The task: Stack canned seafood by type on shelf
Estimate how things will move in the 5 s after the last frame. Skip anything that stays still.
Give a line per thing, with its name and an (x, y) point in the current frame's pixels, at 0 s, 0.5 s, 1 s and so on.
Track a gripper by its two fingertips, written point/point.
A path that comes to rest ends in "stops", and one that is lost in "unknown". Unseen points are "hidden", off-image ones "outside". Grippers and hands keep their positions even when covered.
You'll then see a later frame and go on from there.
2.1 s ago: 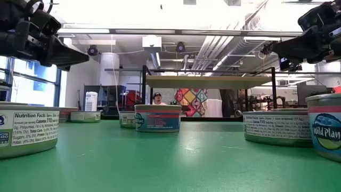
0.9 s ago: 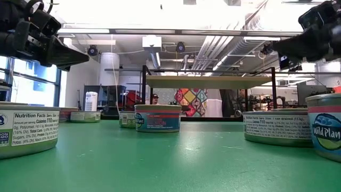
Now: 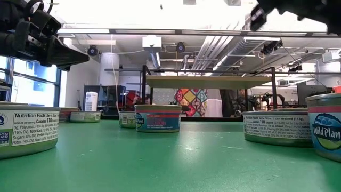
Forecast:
blue salmon can: (158, 118) (158, 118) (158, 118) (158, 118) (158, 118) (158, 118) (167, 114) (181, 107) (184, 108) (189, 108) (194, 108)
robot's left gripper: (89, 58)/(89, 58) (90, 58)/(90, 58) (91, 58)/(91, 58) (93, 36)/(93, 36) (100, 36)/(100, 36) (133, 45)/(133, 45) (146, 61)/(146, 61) (146, 61)/(146, 61) (144, 78)/(144, 78) (163, 103)/(163, 103) (184, 94)/(184, 94)
robot's right gripper: outside (213, 3)/(212, 5) (220, 82)/(218, 83) (206, 97)/(198, 102) (182, 71)/(179, 74) (171, 100)/(171, 100) (185, 119)/(185, 119) (200, 132)/(200, 132) (209, 111)/(208, 111) (183, 90)/(186, 92) (207, 78)/(209, 82)

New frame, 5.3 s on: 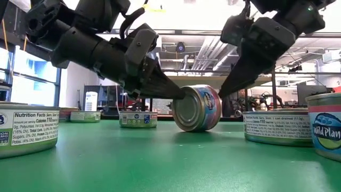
blue salmon can: (197, 108) (196, 108) (192, 108) (194, 68) (190, 45) (182, 58) (180, 69) (179, 71) (177, 71) (172, 72) (170, 72)
robot's left gripper: (183, 95)/(183, 95) (183, 96)/(183, 96) (183, 95)/(183, 95) (152, 75)/(152, 75) (146, 73)/(146, 73) stops
robot's right gripper: (222, 91)/(219, 98) (199, 94)/(205, 101) (197, 112)/(202, 111) (201, 84)/(203, 84) (198, 39)/(199, 34) (189, 68)/(188, 61) (185, 72)/(184, 63) (177, 55)/(177, 54) (175, 69)/(175, 69) (165, 66)/(165, 66) (182, 58)/(182, 58)

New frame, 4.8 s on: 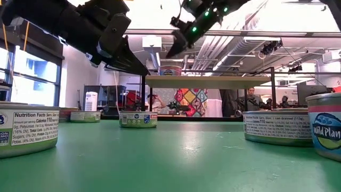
blue salmon can: (170, 72) (170, 72) (167, 72) (162, 73) stops
green tuna can: (282, 129) (282, 129) (282, 129) (282, 129) (282, 129) (271, 128) (242, 126) (214, 124) (189, 122) (183, 123) (181, 123)
robot's left gripper: (147, 72)/(147, 72) (147, 73)/(147, 73) (148, 72)/(148, 72) (148, 72)/(148, 72) (148, 73)/(148, 73) (152, 69)/(152, 69) (168, 50)/(168, 50) (170, 44)/(170, 44) (174, 84)/(174, 84) (169, 105)/(169, 105) (152, 100)/(152, 100)
robot's right gripper: (167, 57)/(167, 57) (186, 69)/(186, 69) (175, 71)/(175, 71) (172, 72)/(172, 72) (184, 53)/(184, 53) (252, 46)/(252, 46) (277, 90)/(273, 91) (199, 105)/(200, 105) (211, 99)/(211, 99) (236, 117)/(233, 118) (224, 108)/(221, 109)

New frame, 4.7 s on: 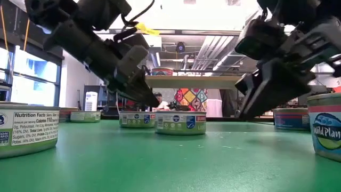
green tuna can: (181, 123) (181, 123) (188, 123) (185, 123) (184, 123) (185, 123) (182, 115) (167, 109) (158, 106) (161, 107) (164, 107)
robot's left gripper: (158, 104)/(158, 104) (148, 114)/(148, 114) (169, 126)/(169, 126) (149, 116)/(149, 116) (166, 98)/(166, 98) (164, 113)/(164, 113) (157, 118)/(157, 118) (138, 132)/(138, 132) (141, 112)/(141, 112) (153, 97)/(153, 97) (132, 87)/(132, 87)
robot's right gripper: (242, 118)/(238, 119) (223, 112)/(218, 112) (207, 134)/(203, 131) (225, 117)/(214, 119) (226, 119)/(215, 117) (230, 116)/(216, 114) (216, 101)/(200, 91) (211, 99)/(198, 91) (186, 103)/(177, 105) (204, 81)/(190, 85) (178, 73)/(163, 72)

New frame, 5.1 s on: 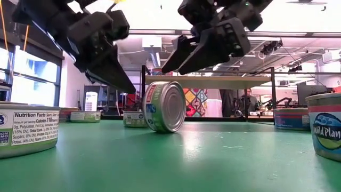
green tuna can: (164, 107) (172, 107) (200, 84) (228, 55) (233, 64) (233, 70) (234, 75) (235, 75) (237, 76) (240, 77) (240, 77)
robot's left gripper: (135, 92)/(135, 92) (144, 107)/(144, 107) (146, 105)/(146, 105) (148, 103)/(148, 103) (150, 99)/(150, 99) stops
robot's right gripper: (180, 74)/(163, 74) (176, 93)/(158, 89) (189, 102)/(182, 98) (225, 47)/(223, 42) (227, 67)/(226, 63) (227, 73)/(225, 66) (240, 74)/(239, 66) (231, 65)/(233, 64) (231, 77)/(232, 77) (236, 78)/(236, 78) (225, 60)/(225, 60)

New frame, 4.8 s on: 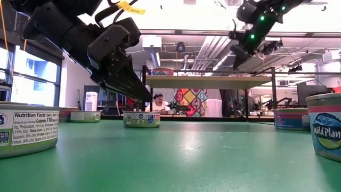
blue salmon can: (335, 127) (335, 127) (335, 127) (335, 127) (261, 123) (201, 120) (196, 119) (196, 119) (195, 120) (191, 119) (178, 119)
robot's left gripper: (151, 99)/(151, 99) (151, 99)/(151, 99) (134, 80)/(134, 80) (151, 82)/(151, 82) (157, 83)/(157, 83) (162, 76)/(162, 76) (180, 95)/(180, 95) (182, 107)/(182, 107) (175, 113)/(175, 113) (164, 119)/(164, 119) (152, 117)/(152, 117)
robot's right gripper: (233, 68)/(233, 68) (210, 57)/(210, 57) (234, 62)/(234, 63) (335, 18)/(324, 25) outside (229, 84)/(229, 84) (245, 131)/(245, 131) (249, 135)/(244, 134) (251, 104)/(242, 105) (257, 111)/(248, 112) (258, 111)/(248, 112)

